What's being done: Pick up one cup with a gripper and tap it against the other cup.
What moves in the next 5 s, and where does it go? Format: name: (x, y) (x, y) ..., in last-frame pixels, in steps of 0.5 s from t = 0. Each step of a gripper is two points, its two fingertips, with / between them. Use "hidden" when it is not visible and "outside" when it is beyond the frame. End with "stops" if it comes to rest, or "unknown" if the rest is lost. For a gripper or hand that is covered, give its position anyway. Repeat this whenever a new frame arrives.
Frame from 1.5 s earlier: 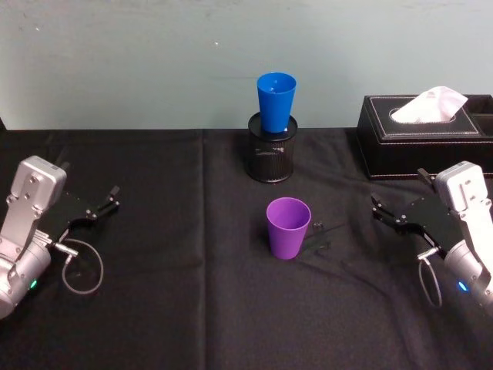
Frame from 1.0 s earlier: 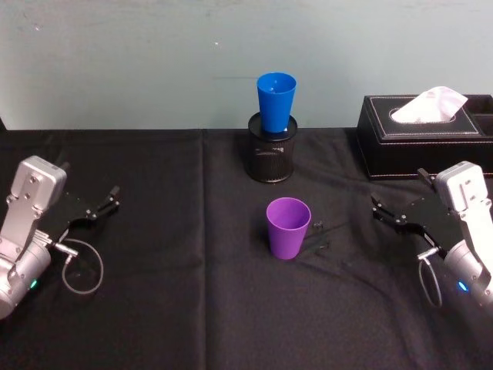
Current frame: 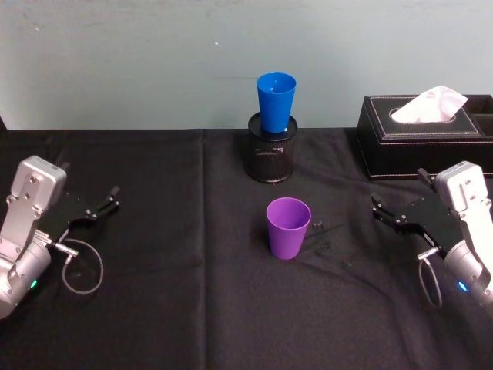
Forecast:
purple plastic cup: (287, 227) (287, 227) (287, 227) (287, 227) (287, 227) (287, 227) (288, 227) (288, 226) (289, 226) (296, 199) (301, 173)
robot's right gripper: (376, 196)/(419, 173) (378, 187)/(423, 164) (362, 207)/(402, 180) (332, 248)/(365, 213) (313, 246)/(345, 213) (294, 245)/(324, 213) (276, 236)/(305, 206) (268, 231)/(297, 202) (272, 228)/(294, 205) (277, 206)/(300, 183) (283, 169)/(307, 147)

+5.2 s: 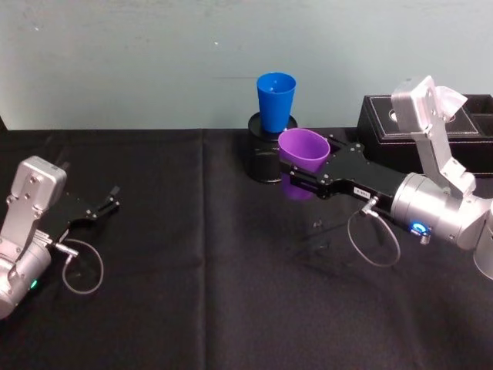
purple plastic cup: (303, 162) (302, 161) (302, 160) (302, 160) (302, 160) (302, 160) (302, 160) (301, 160) (297, 156) (292, 153) (290, 136)
robot's right gripper: (283, 163)/(308, 140) (283, 161)/(307, 137) (283, 161)/(307, 137) (283, 161)/(307, 137) (283, 161)/(307, 137) (283, 161)/(307, 137) (283, 161)/(307, 137) (283, 161)/(307, 137) (283, 161)/(307, 137) (273, 155)/(297, 133) (272, 132)/(298, 115)

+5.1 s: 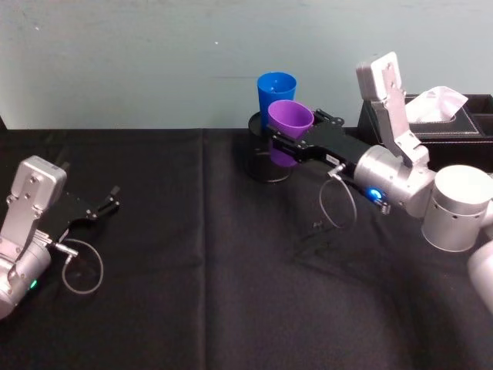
purple plastic cup: (289, 132) (284, 122) (281, 113) (280, 109) stops
robot's right gripper: (270, 128)/(297, 112) (267, 119)/(294, 104) (264, 109)/(290, 95) (263, 103)/(289, 89) stops

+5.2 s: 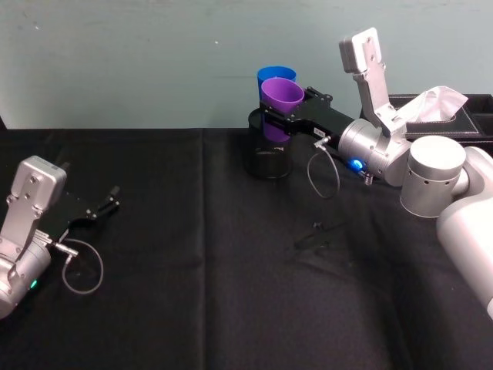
purple plastic cup: (280, 108) (280, 108) (280, 108) (280, 107) (279, 106) (277, 119) (281, 157) (283, 196) (281, 215) (279, 221) (278, 224)
robot's right gripper: (263, 105)/(289, 90) (264, 104)/(289, 90) (263, 104)/(289, 90) (264, 104)/(289, 90) (263, 103)/(289, 88) (260, 110)/(286, 94) (259, 162)/(283, 140) (266, 202)/(289, 179) (265, 216)/(287, 194) (262, 222)/(284, 200) (262, 225)/(284, 203)

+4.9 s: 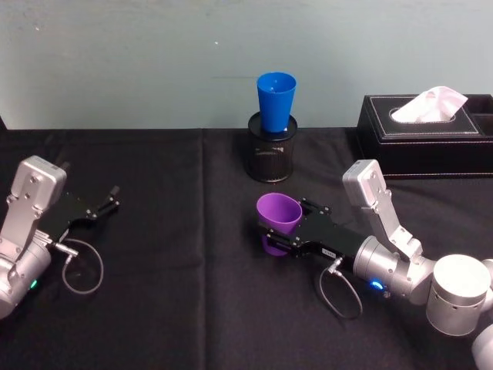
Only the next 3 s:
robot's right gripper: (262, 225)/(283, 203) (259, 228)/(287, 200) (258, 228)/(289, 197) (274, 172)/(313, 146) (330, 151)/(378, 138) (339, 159)/(386, 148) (338, 159)/(385, 147)

